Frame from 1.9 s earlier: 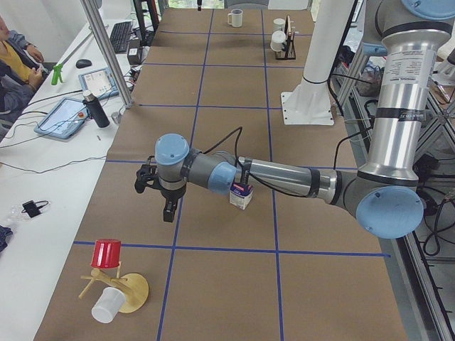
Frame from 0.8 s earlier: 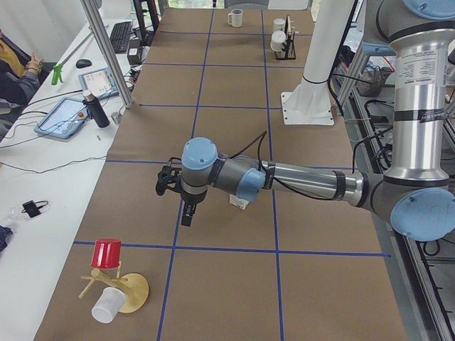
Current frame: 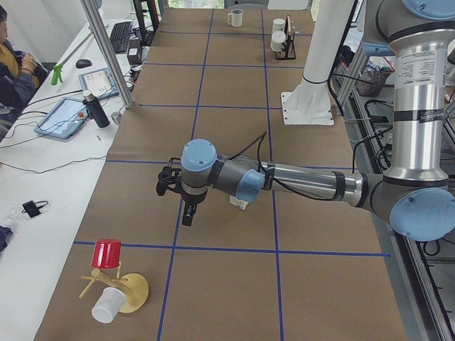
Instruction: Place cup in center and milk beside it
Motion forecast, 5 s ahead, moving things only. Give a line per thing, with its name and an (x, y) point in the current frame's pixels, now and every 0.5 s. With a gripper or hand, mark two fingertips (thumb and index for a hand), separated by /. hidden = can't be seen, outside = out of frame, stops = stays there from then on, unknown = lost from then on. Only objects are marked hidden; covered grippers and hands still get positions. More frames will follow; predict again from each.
white mug: (236, 18) (236, 18) (236, 18) (236, 18) (235, 19) (224, 19) (213, 19) (203, 46) (192, 76) (185, 94) (184, 96)
hand on the left: (26, 58)/(31, 55) (28, 61)/(33, 59) (29, 64)/(35, 64) (29, 65)/(35, 66) (23, 61)/(28, 60) (21, 57)/(28, 56) (19, 52)/(28, 52) (23, 53)/(32, 51) (27, 53)/(36, 51) (36, 54)/(44, 52) (43, 56)/(50, 55)
hand on the right: (33, 61)/(36, 63) (34, 64)/(38, 66) (36, 67)/(40, 70) (37, 68)/(42, 72) (37, 65)/(43, 68) (32, 60)/(38, 63) (27, 56)/(32, 59) (29, 55)/(35, 57) (33, 55)/(38, 55) (40, 56)/(45, 55) (46, 58)/(51, 58)
robot's left gripper: (188, 222)/(194, 198) (188, 222)/(195, 198) (188, 221)/(195, 198) (188, 221)/(195, 198) (188, 221)/(195, 198) (188, 221)/(195, 198) (188, 221)/(195, 197) (186, 219)/(193, 196) (184, 217)/(191, 194) (184, 216)/(191, 193) (187, 201)/(192, 179)
robot's right gripper: (239, 5)/outside (242, 9)/(242, 4) (238, 9)/(239, 4) (238, 13)/(239, 8) (239, 15)/(240, 12) (236, 14)/(236, 14) (218, 14)/(218, 13) (204, 51)/(204, 51) (192, 84)/(192, 84) (192, 90)/(192, 89) (181, 68)/(186, 64)

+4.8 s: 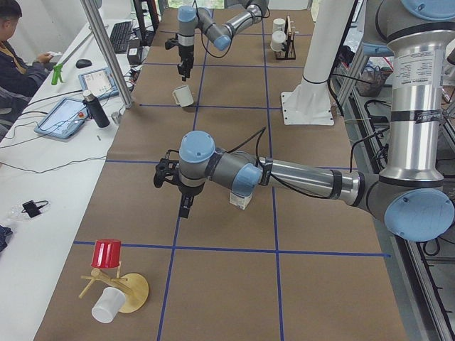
blue and white milk carton: (242, 189) (242, 189) (242, 189) (242, 189) (242, 189) (241, 189) (241, 188) (217, 149) (195, 115) (186, 107) (182, 104)
hand on the left: (45, 55)/(52, 54) (38, 59)/(45, 58) (31, 63)/(38, 63) (29, 63)/(35, 62) (29, 62)/(36, 61) (32, 61)/(39, 61) (35, 60)/(42, 61) (34, 60)/(42, 59) (36, 60)/(44, 58) (43, 64)/(51, 63) (42, 61)/(50, 60)
hand on the right: (48, 57)/(53, 56) (42, 61)/(47, 62) (37, 65)/(42, 68) (35, 65)/(41, 68) (36, 64)/(41, 67) (38, 65)/(44, 68) (41, 66)/(46, 68) (39, 62)/(45, 63) (38, 59)/(45, 59) (40, 59)/(47, 59) (38, 55)/(45, 54)
robot's left gripper: (185, 211)/(191, 188) (200, 182)/(205, 161) (226, 179)/(231, 160) (235, 181)/(241, 163) (238, 185)/(244, 168) (236, 188)/(242, 171) (234, 182)/(238, 171) (215, 138)/(218, 128) (184, 103)/(185, 96) (181, 97)/(181, 91) (179, 95)/(179, 83)
robot's right gripper: (185, 80)/(189, 76) (185, 44)/(191, 40) (194, 30)/(199, 26) (204, 30)/(209, 25) (208, 32)/(212, 27) stops

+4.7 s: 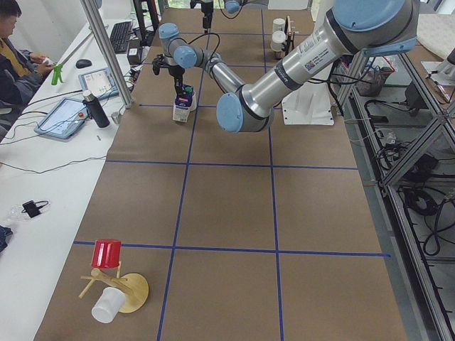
hand on the left: (45, 65)/(54, 65) (39, 58)/(47, 57) (33, 51)/(41, 49) (27, 44)/(34, 40) (22, 41)/(29, 35) (17, 38)/(23, 30) (17, 39)/(22, 31) (18, 40)/(22, 32) (16, 38)/(20, 30) stops
hand on the right: (41, 59)/(48, 59) (36, 53)/(43, 51) (30, 46)/(37, 44) (25, 40)/(32, 37) (23, 39)/(28, 34) (22, 37)/(25, 31) (24, 40)/(26, 33) (25, 41)/(27, 34) (22, 39)/(24, 32) stops
robot's left gripper: (182, 98)/(182, 90) (175, 92)/(175, 78) (186, 116)/(187, 99) (177, 175)/(187, 157) (180, 207)/(190, 186) (181, 223)/(189, 200) (180, 224)/(188, 201) (186, 217)/(193, 193) (198, 223)/(205, 198) (201, 221)/(207, 197) (203, 220)/(210, 196)
robot's right gripper: (208, 35)/(211, 29) (208, 35)/(211, 29) (207, 33)/(210, 28) (205, 24)/(209, 19) (220, 14)/(222, 9) (226, 11)/(226, 5) (223, 12)/(222, 6) (224, 12)/(223, 7) stops

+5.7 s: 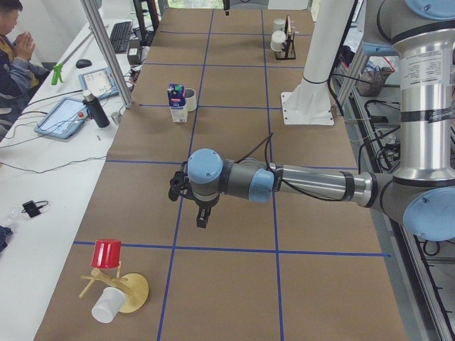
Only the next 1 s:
hand on the left: (21, 41)/(27, 33) (24, 47)/(31, 40) (28, 53)/(35, 48)
hand on the right: (28, 43)/(31, 36) (22, 37)/(25, 31) (17, 33)/(21, 27)

